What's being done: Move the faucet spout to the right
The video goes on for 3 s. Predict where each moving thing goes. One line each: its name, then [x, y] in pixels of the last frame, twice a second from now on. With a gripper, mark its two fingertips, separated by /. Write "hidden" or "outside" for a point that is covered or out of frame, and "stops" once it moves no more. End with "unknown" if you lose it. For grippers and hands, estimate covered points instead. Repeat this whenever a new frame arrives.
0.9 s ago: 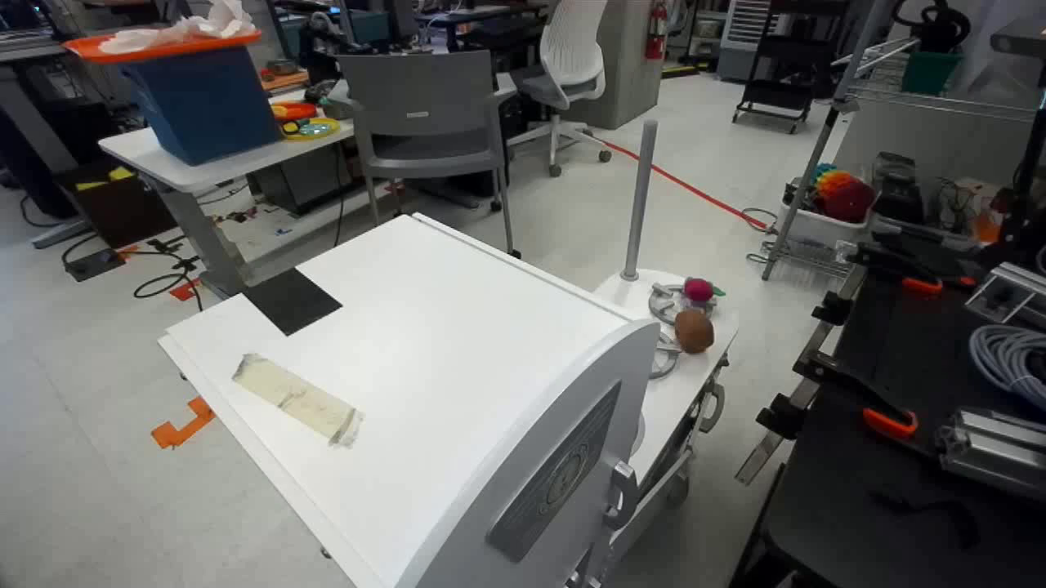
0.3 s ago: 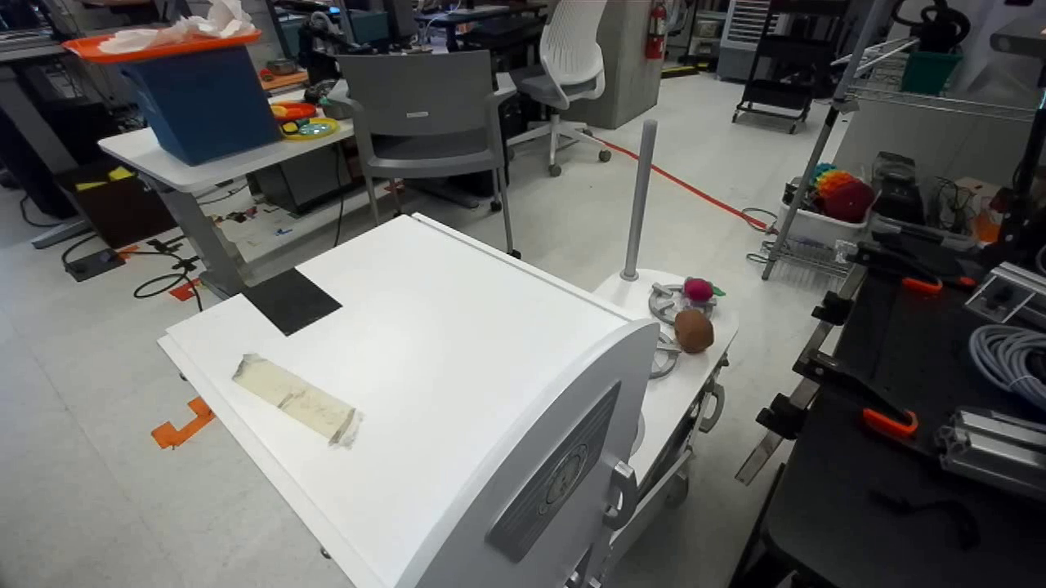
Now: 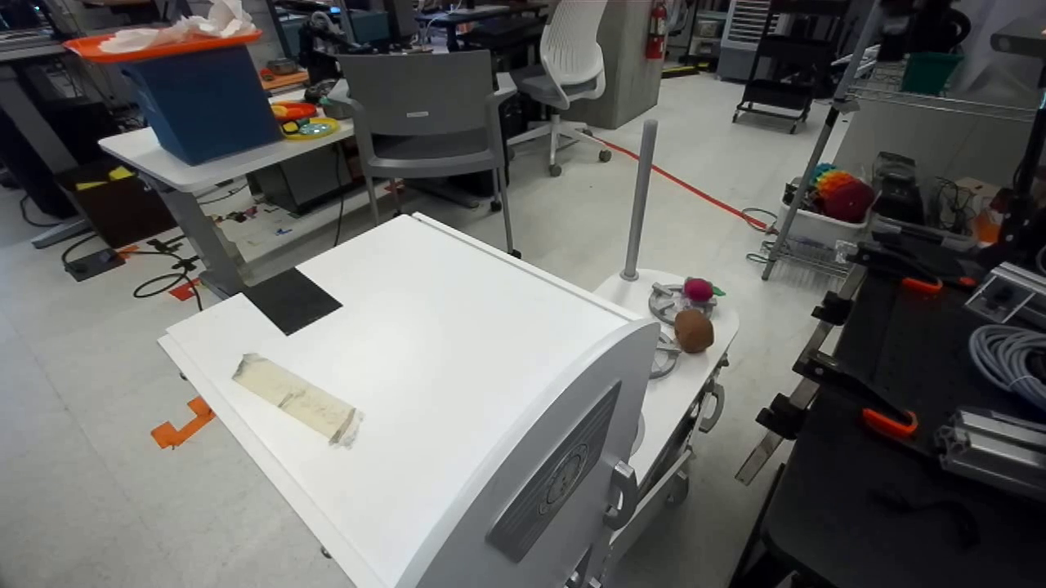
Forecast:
gripper: [919, 51]/[892, 61] [760, 168]/[730, 196] [652, 274]/[627, 313] [604, 311]/[580, 352] [583, 330]/[563, 372] [582, 330]/[561, 370] [611, 309]/[587, 344]

